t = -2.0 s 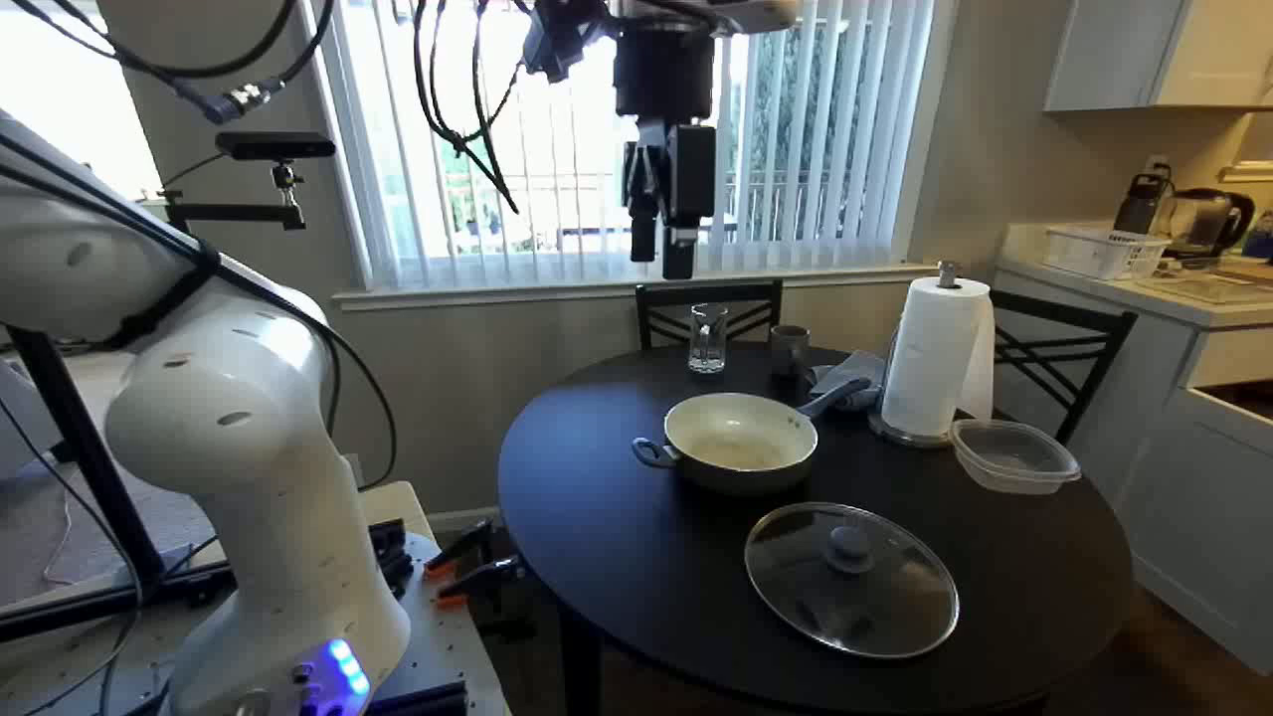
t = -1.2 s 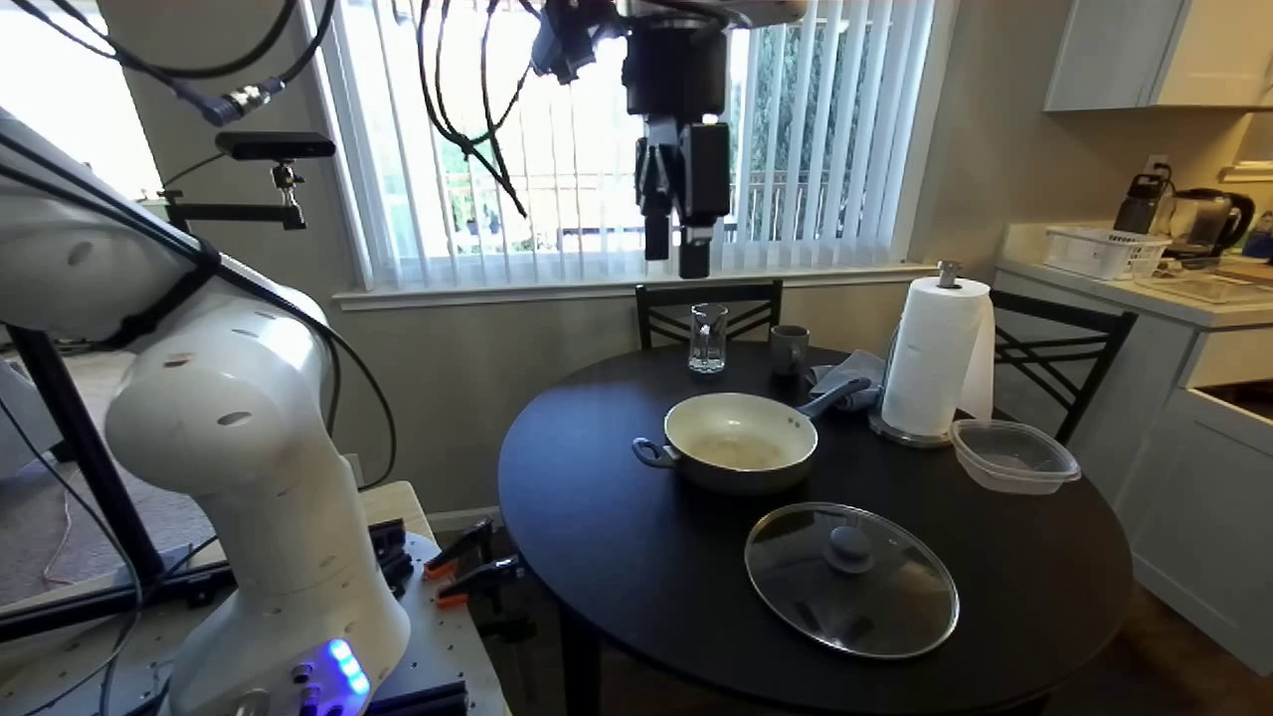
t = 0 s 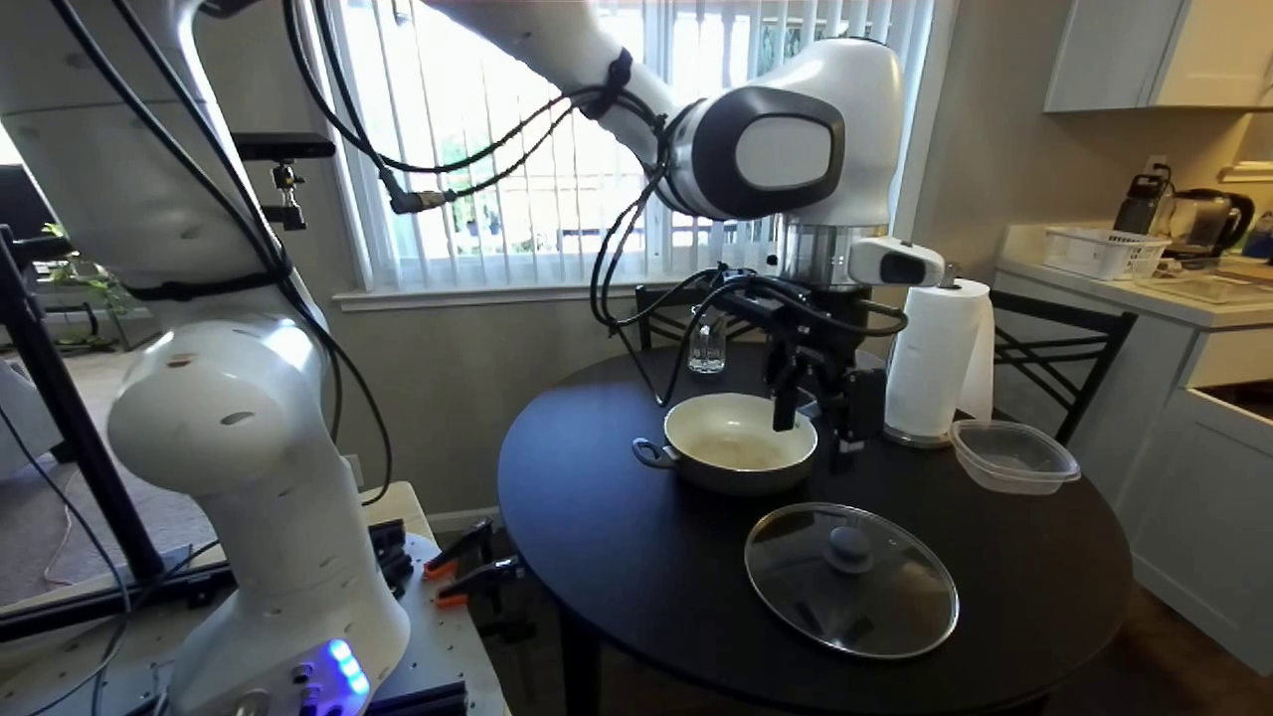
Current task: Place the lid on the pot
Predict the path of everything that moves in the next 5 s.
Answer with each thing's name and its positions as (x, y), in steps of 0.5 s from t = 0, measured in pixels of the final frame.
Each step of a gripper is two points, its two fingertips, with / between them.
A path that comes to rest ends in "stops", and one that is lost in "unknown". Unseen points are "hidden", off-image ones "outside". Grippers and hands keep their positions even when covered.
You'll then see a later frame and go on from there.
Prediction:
gripper: (839, 471)/(786, 432) (845, 467)/(792, 429) (863, 498)/(812, 458) (863, 500)/(823, 456) (882, 539)/(846, 492) (873, 551)/(842, 506) (857, 556)/(830, 512) (862, 570)/(837, 522) (860, 566)/(839, 518) (869, 581)/(847, 532) (866, 578)/(844, 531)

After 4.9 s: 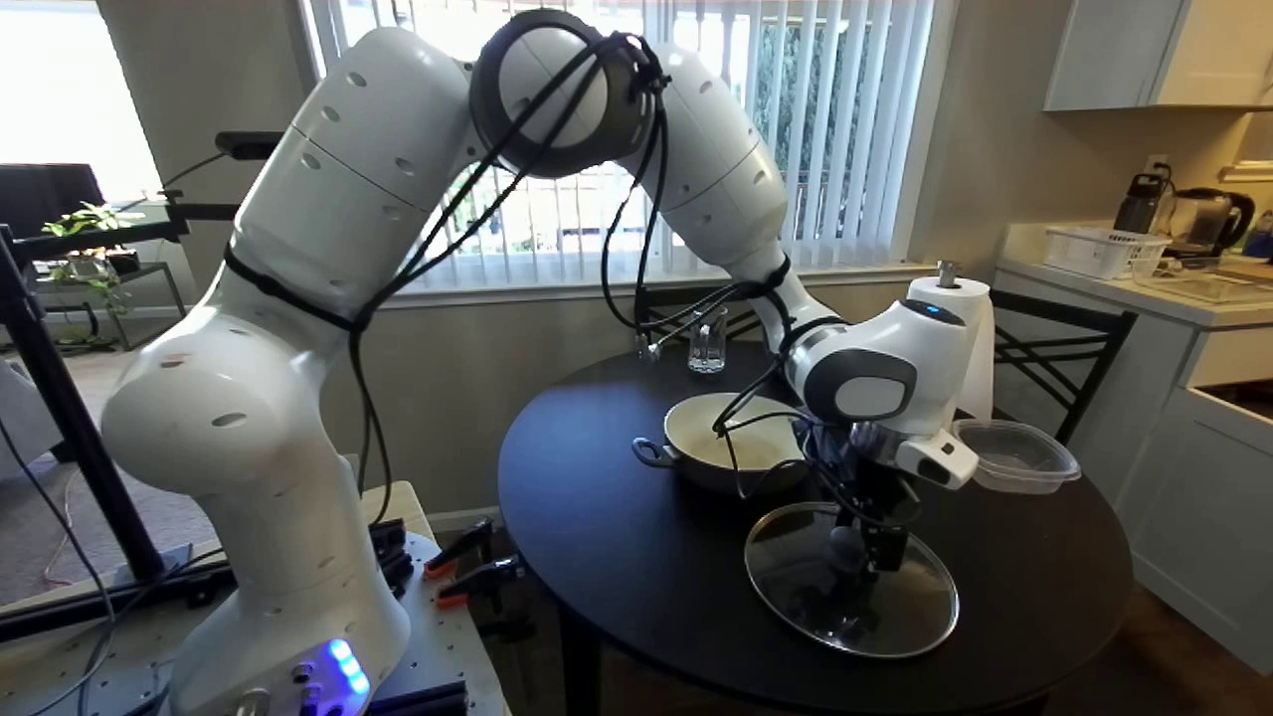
glass lid with gray knob: (851, 577) (849, 575) (849, 573) (849, 573) (849, 573) (849, 573) (849, 573) (850, 572) (851, 571) (858, 543) (876, 522)
gripper: (867, 580)/(844, 532) (864, 575)/(845, 534) (865, 563)/(851, 535) (868, 567)/(847, 524) (854, 568)/(832, 523) (852, 565)/(830, 520) (857, 565)/(834, 520) (851, 562)/(836, 532) (850, 561)/(837, 533) (857, 530)/(841, 506) (869, 502)/(852, 482)

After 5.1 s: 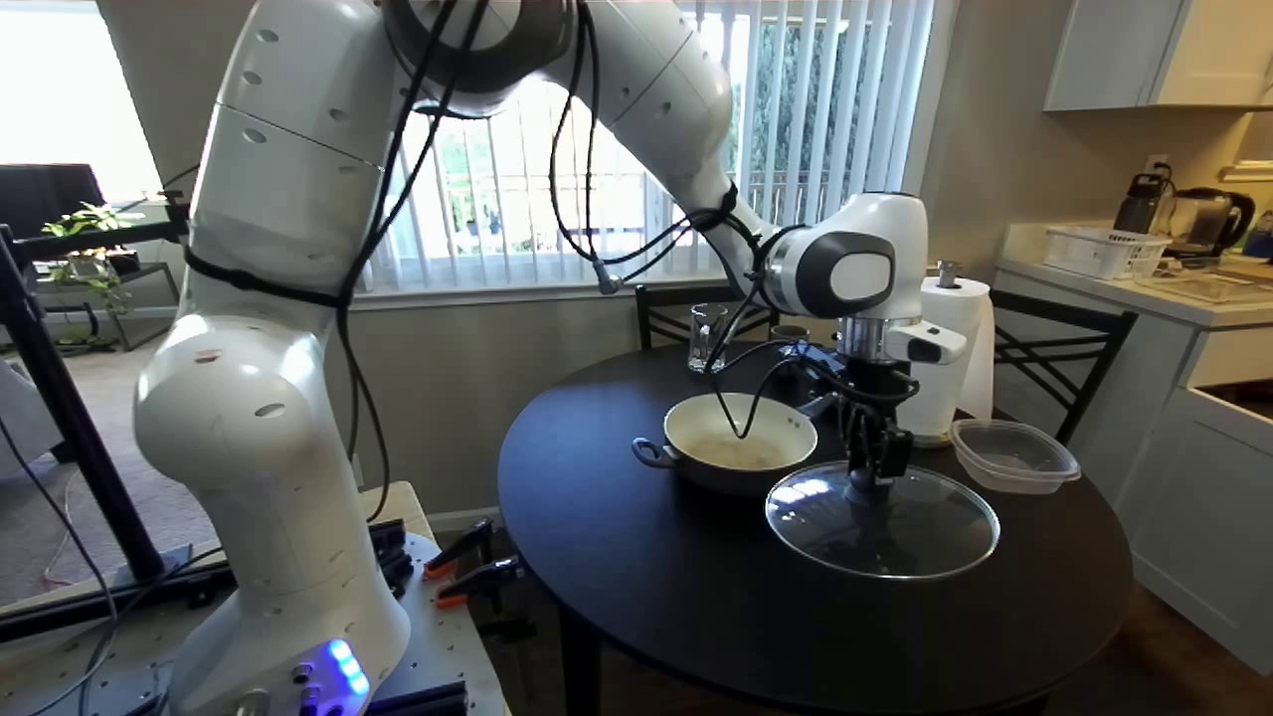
glass lid with gray knob: (881, 517) (855, 493) (828, 467) (809, 441) (789, 434) (765, 433) (751, 429) stops
gripper: (877, 500)/(859, 480) (867, 480)/(847, 462) (831, 450)/(809, 437) (815, 420)/(789, 411) (803, 418)/(775, 409) (776, 420)/(747, 412) (768, 416)/(739, 408) stops

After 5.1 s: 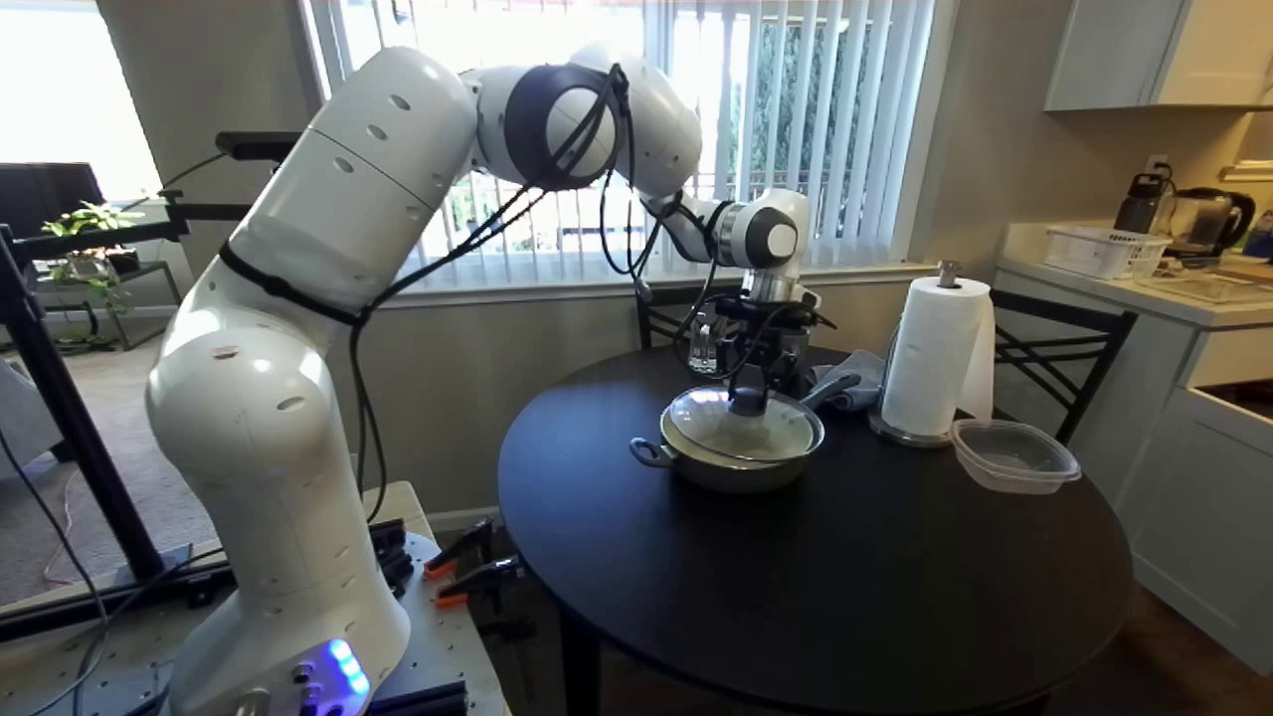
gripper: (762, 409)/(733, 402) (761, 412)/(728, 404) (762, 420)/(714, 406) (784, 416)/(736, 403) (795, 411)/(746, 399) (795, 411)/(746, 399) (765, 382)/(718, 373) (751, 378)/(705, 373) (794, 399)/(747, 393) (786, 394)/(739, 389) (784, 398)/(737, 391)

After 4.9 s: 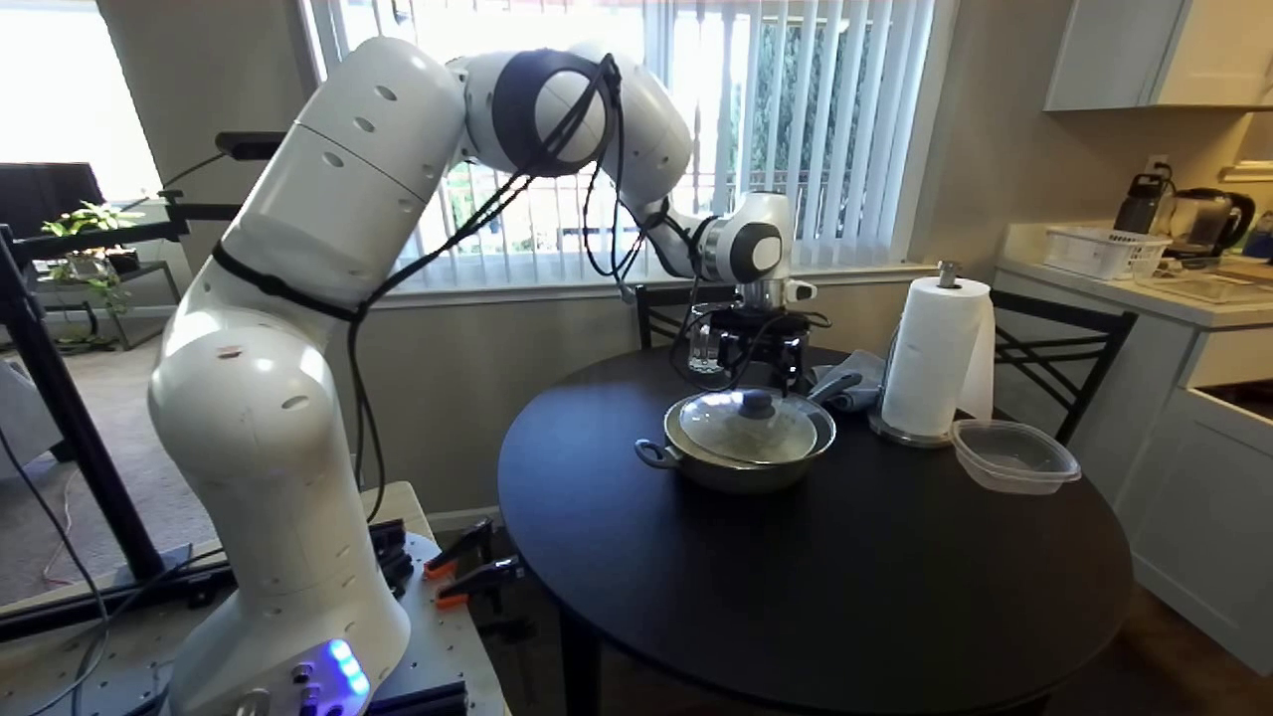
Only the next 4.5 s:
gripper: (784, 396)/(737, 390) (781, 403)/(735, 394) (769, 404)/(739, 397) (765, 404)/(737, 398) (755, 400)/(727, 394) (754, 399)/(726, 391) (754, 408)/(727, 398) (753, 403)/(719, 390) (744, 382)/(700, 366) (739, 370)/(696, 356)

